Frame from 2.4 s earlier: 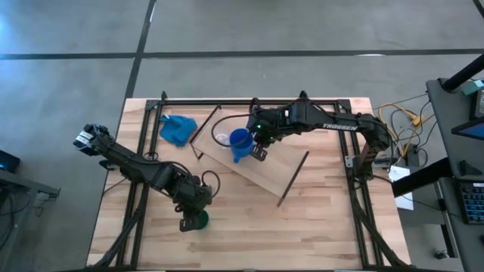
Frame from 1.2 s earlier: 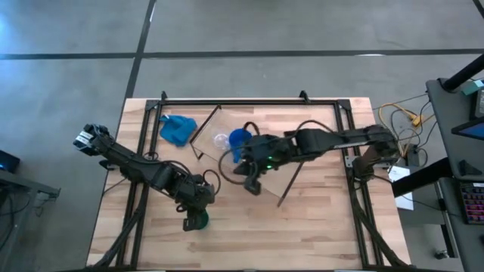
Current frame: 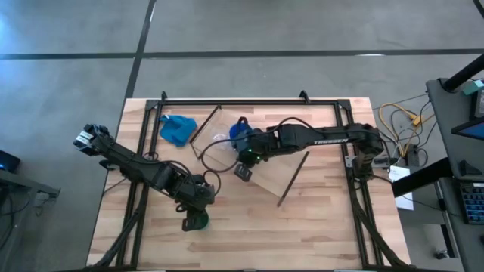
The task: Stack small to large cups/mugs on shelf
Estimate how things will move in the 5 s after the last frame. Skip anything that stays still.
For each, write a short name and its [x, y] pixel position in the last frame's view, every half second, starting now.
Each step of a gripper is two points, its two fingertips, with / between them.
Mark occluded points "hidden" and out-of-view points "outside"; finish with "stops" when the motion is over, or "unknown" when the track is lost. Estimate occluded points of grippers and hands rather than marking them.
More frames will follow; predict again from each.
robot's right gripper: [237, 158]/[237, 158] [254, 153]/[254, 153] [245, 132]/[245, 132] [242, 134]/[242, 134] [241, 136]/[241, 136] [243, 139]/[243, 139] [250, 142]/[250, 142] [247, 138]/[247, 138] [239, 128]/[239, 128] [228, 117]/[228, 117] [229, 124]/[229, 124]

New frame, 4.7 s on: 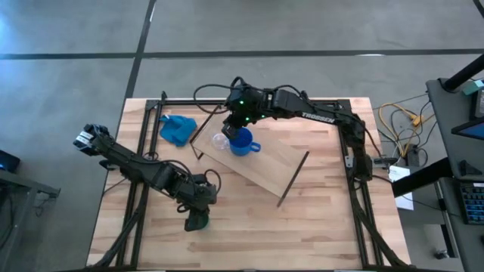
blue mug: [242, 141] [242, 143] [247, 150] stops
green cup: [198, 219] [198, 219] [198, 219] [198, 219] [198, 219] [198, 219] [198, 219] [198, 219] [199, 219] [203, 220] [210, 221]
robot's left gripper: [211, 211]/[211, 212] [212, 210]/[211, 211] [212, 210]/[211, 211] [212, 211]/[211, 211] [210, 215]/[210, 215] [201, 227]/[201, 227] [191, 218]/[191, 219] [183, 212]/[184, 213] [186, 216]/[186, 216] [194, 221]/[194, 221] [207, 214]/[207, 214]
robot's right gripper: [224, 121]/[224, 121] [231, 127]/[231, 127] [237, 133]/[237, 133] [235, 123]/[235, 123] [256, 152]/[256, 151] [265, 168]/[265, 168] [254, 183]/[254, 183] [252, 190]/[252, 190] stops

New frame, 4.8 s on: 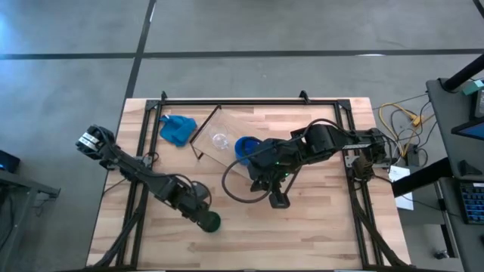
robot's left gripper: [204, 218]/[204, 218] [214, 206]/[214, 206] [209, 197]/[209, 197] [207, 195]/[207, 195] [206, 196]/[206, 196] [205, 196]/[205, 196] [205, 196]/[205, 196] [205, 196]/[205, 196] [205, 196]/[205, 196] [205, 196]/[205, 196] [199, 204]/[199, 204]
robot's right gripper: [252, 190]/[252, 190] [247, 195]/[247, 195] [238, 191]/[238, 191] [233, 189]/[233, 189] [221, 186]/[221, 186] [220, 183]/[220, 183] [220, 183]/[220, 182] [224, 187]/[221, 179] [223, 187]/[222, 179] [223, 188]/[223, 181] [223, 196]/[224, 190]

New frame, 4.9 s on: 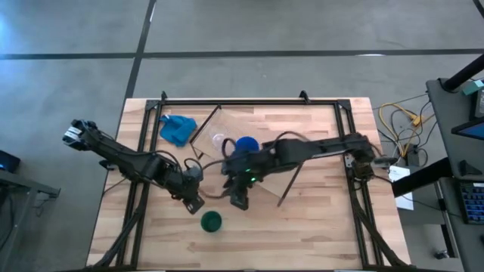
green cup: [211, 221] [211, 221] [211, 221] [211, 221] [211, 221] [211, 221] [212, 221] [213, 221] [216, 220] [223, 221] [236, 212]
robot's left gripper: [200, 201]/[200, 201] [198, 218]/[198, 218] [180, 208]/[180, 208] [170, 190]/[170, 190] stops
robot's right gripper: [223, 192]/[224, 187] [220, 207]/[221, 203] [217, 210]/[219, 206] [215, 217]/[216, 213] [213, 213]/[215, 209] [218, 212]/[220, 209] [217, 213]/[219, 210] [217, 213]/[219, 210] [219, 213]/[220, 210] [223, 214]/[223, 213] [235, 206]/[235, 206]

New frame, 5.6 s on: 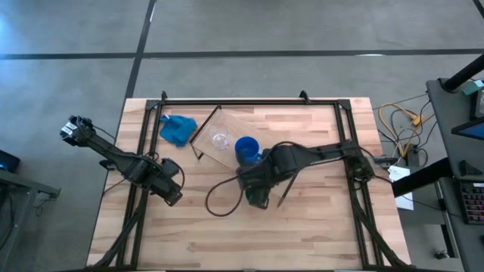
green cup: [256, 194] [269, 180] [282, 166] [283, 164] [282, 165] [281, 167] [276, 167] [275, 167] [277, 167] stops
robot's left gripper: [172, 188]/[172, 188] [174, 190]/[174, 190] [174, 190]/[174, 190] [174, 191]/[174, 191] [174, 191]/[174, 191] [175, 191]/[175, 191] [176, 192]/[176, 192] [178, 194]/[178, 194] stops
robot's right gripper: [258, 183]/[258, 183] [267, 162]/[267, 162] [286, 157]/[286, 157] [290, 158]/[290, 158] [286, 158]/[287, 157] [283, 158]/[284, 157] [280, 158]/[280, 157] [277, 158]/[277, 157] [282, 158]/[282, 157] stops

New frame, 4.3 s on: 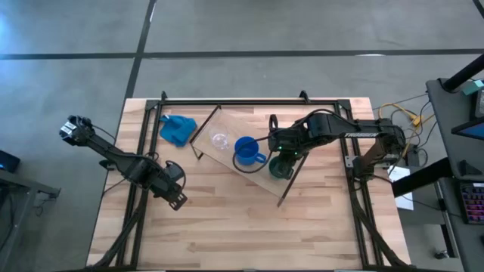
robot's left gripper: [180, 194]/[180, 194] [180, 195]/[180, 195] [181, 195]/[181, 195] [184, 197]/[184, 197] [184, 197]/[184, 197] [184, 197]/[184, 197] [184, 197]/[184, 197] [189, 197]/[189, 197] [189, 168]/[189, 168] [182, 155]/[182, 155] [168, 145]/[168, 145]
robot's right gripper: [281, 158]/[282, 157] [281, 159]/[282, 157] [280, 161]/[282, 156] [289, 161]/[291, 156] [284, 154]/[285, 149] [291, 154]/[291, 152] [318, 147]/[318, 146] [327, 141]/[327, 139] [332, 145]/[332, 144] [326, 160]/[326, 159] [330, 160]/[329, 159]

